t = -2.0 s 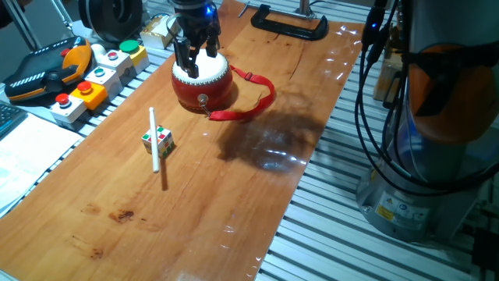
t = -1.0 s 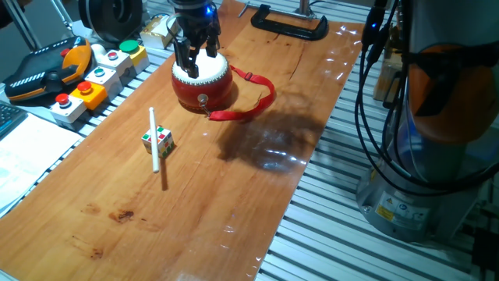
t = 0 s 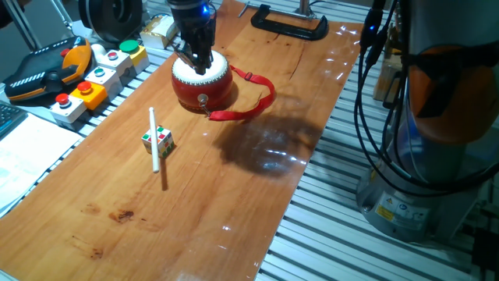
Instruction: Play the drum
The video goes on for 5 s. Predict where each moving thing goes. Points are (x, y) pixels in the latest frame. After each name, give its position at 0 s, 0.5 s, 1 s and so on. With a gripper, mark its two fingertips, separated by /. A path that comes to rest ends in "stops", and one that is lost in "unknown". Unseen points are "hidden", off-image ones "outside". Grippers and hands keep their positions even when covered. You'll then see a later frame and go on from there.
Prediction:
gripper: (201, 74)/(206, 69) (202, 73)/(202, 73) (195, 84)/(195, 84) (191, 97)/(191, 97) (184, 103)/(184, 103) (181, 107)/(181, 107) (181, 109)/(181, 108) (181, 109)/(181, 109) (181, 109)/(181, 109) (181, 109)/(181, 109) (168, 116)/(168, 116)

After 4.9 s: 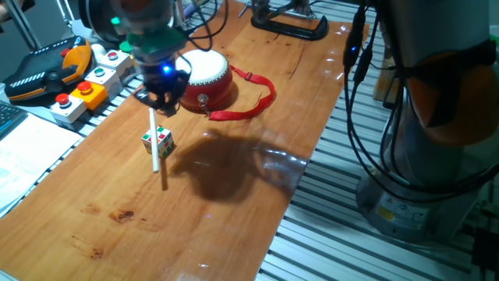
gripper: (171, 113)/(171, 113) (159, 129)/(159, 129) (149, 138)/(157, 136) (144, 139)/(157, 136) (139, 145)/(160, 140) (139, 149)/(160, 145) (142, 152)/(162, 148) (143, 154)/(162, 149) stops

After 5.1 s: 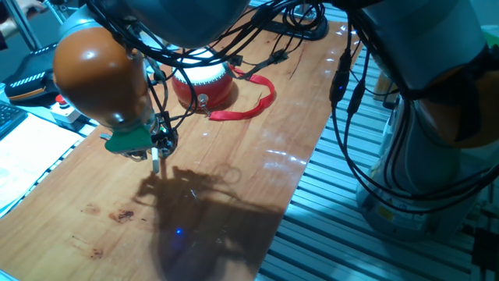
white drumstick: (154, 140) (154, 140) (154, 140) (154, 140) (154, 140) (155, 134) (158, 116) (160, 99) (168, 93) (172, 92) (172, 91)
gripper: (146, 155)/(165, 151) (146, 155)/(165, 152) (147, 155)/(164, 152) (148, 155)/(164, 152) (150, 154)/(161, 152) (153, 153)/(158, 151) (152, 137)/(158, 136) (158, 116)/(163, 116) (164, 108)/(169, 107) stops

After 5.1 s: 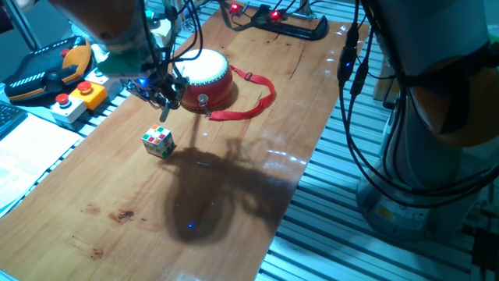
white drumstick: (172, 91) (172, 90) (174, 88) (180, 78) (185, 76) (187, 75) (187, 76) (187, 76) (187, 73) stops
gripper: (167, 106)/(173, 106) (167, 107)/(173, 107) (168, 106)/(173, 106) (174, 93)/(180, 93) (178, 90)/(184, 91) (180, 90)/(185, 90) (181, 91)/(186, 92) (180, 91)/(186, 91) (181, 93)/(186, 93) (180, 87)/(185, 87) (180, 92)/(185, 93)

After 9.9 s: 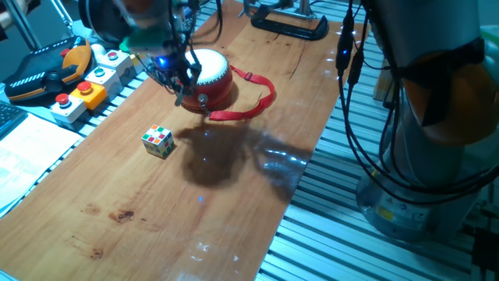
white drumstick: (189, 80) (184, 73) (176, 85) (168, 97) (168, 106) (173, 116) (174, 116) (175, 120) (179, 136) stops
gripper: (181, 93)/(186, 93) (178, 88)/(183, 87) (170, 101)/(175, 100) (165, 116)/(171, 115) (167, 125)/(173, 124) (174, 130)/(180, 128) (177, 133)/(182, 131) (178, 136)/(183, 134) (179, 140)/(185, 138) (177, 141)/(186, 138) (176, 127)/(183, 125)

